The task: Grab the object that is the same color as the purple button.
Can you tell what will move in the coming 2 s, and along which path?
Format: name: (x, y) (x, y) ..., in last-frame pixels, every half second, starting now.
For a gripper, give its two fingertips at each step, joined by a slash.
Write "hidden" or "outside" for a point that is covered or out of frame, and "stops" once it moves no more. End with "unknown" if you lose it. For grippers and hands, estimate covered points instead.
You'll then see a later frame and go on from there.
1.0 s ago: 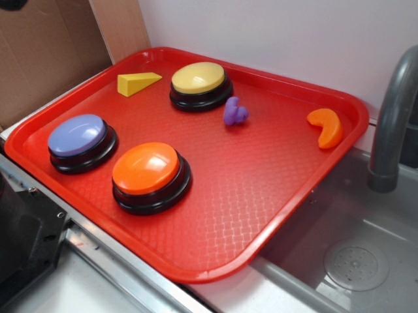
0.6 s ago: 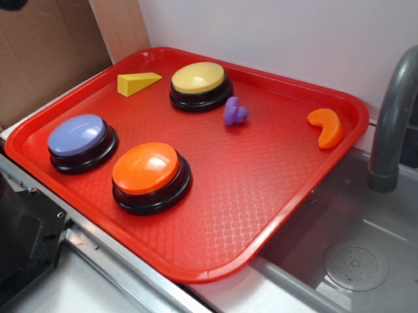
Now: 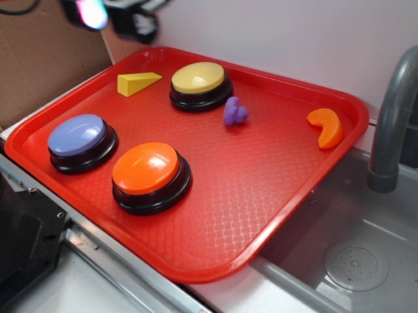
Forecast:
small purple rubber duck: (234, 112) (234, 112) (234, 112) (230, 106) (225, 100)
robot's right gripper: (98, 30)/(140, 37) (193, 73)/(243, 70) (218, 115)/(266, 113) (232, 120)/(270, 119) (226, 116)/(255, 118)

